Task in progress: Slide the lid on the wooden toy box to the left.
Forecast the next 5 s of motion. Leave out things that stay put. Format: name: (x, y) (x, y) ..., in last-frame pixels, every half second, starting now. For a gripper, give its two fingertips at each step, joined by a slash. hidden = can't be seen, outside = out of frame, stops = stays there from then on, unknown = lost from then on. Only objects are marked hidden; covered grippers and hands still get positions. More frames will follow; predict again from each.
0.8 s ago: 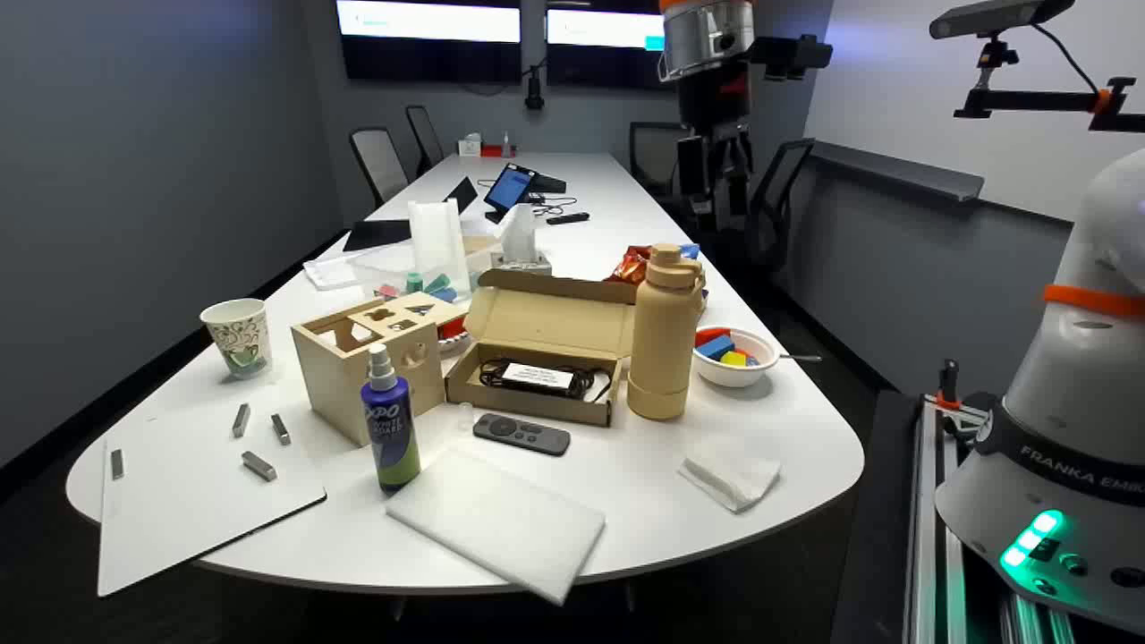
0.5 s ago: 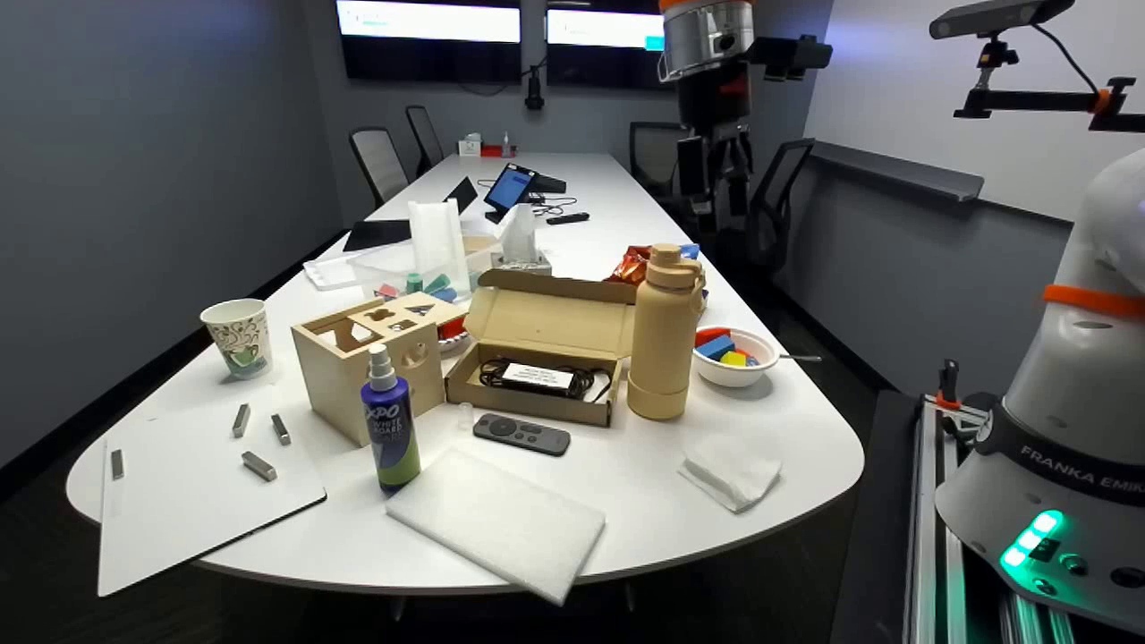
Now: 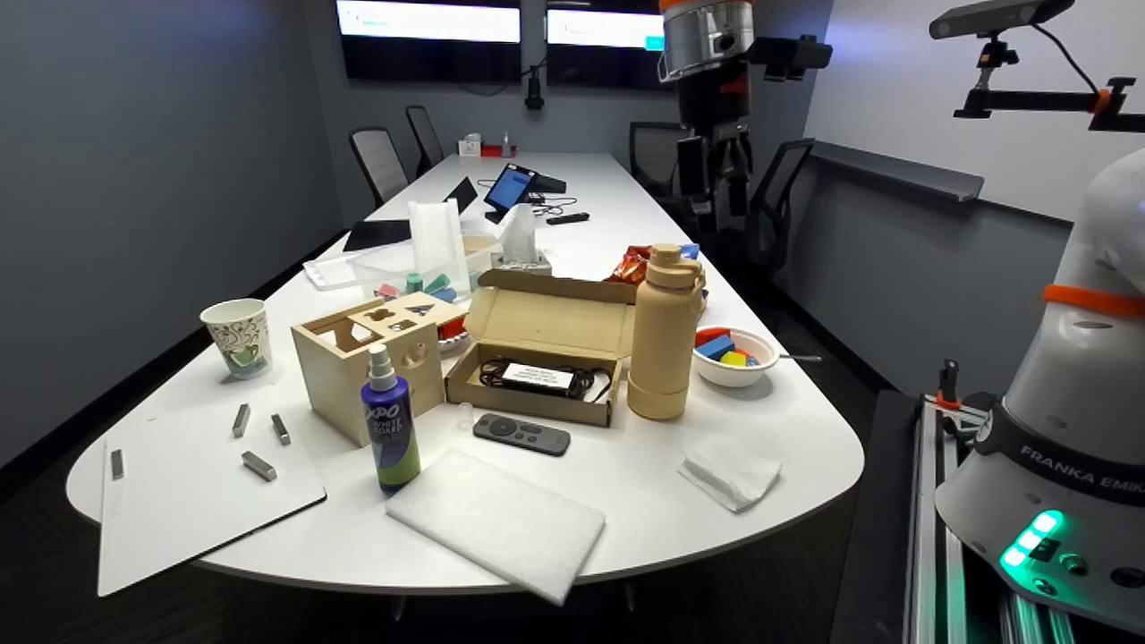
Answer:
gripper: (739, 216)/(711, 234) (730, 209)/(697, 226) (674, 143)/(615, 142) (576, 169)/(516, 161) (516, 217)/(465, 206) (495, 256)/(448, 246) (495, 259)/(449, 249) (498, 277)/(452, 268) (490, 295)/(445, 287) (481, 303)/(435, 296) (475, 304)/(428, 299)

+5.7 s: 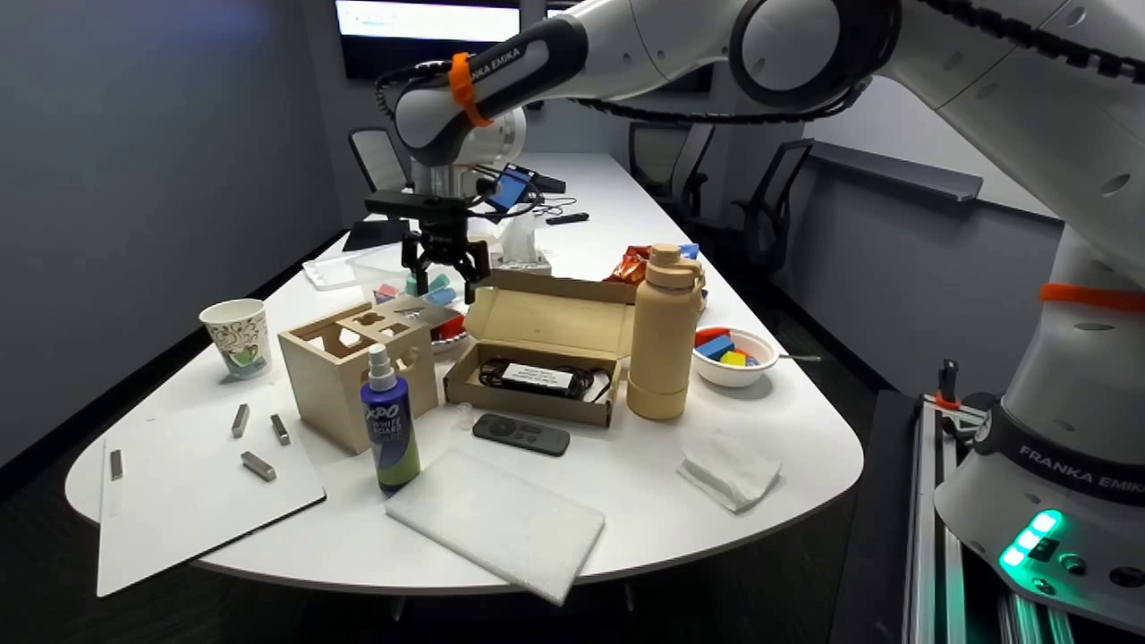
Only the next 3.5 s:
wooden lid with shape cutouts: (397, 318) (397, 319) (392, 320) (381, 324) (369, 328) (360, 331) stops
gripper: (471, 302)/(427, 295) (476, 314)/(435, 306) (468, 321)/(427, 313) (462, 322)/(419, 315) (462, 324)/(417, 320) (460, 327)/(414, 324) (455, 327)/(407, 326) (454, 327)/(404, 327)

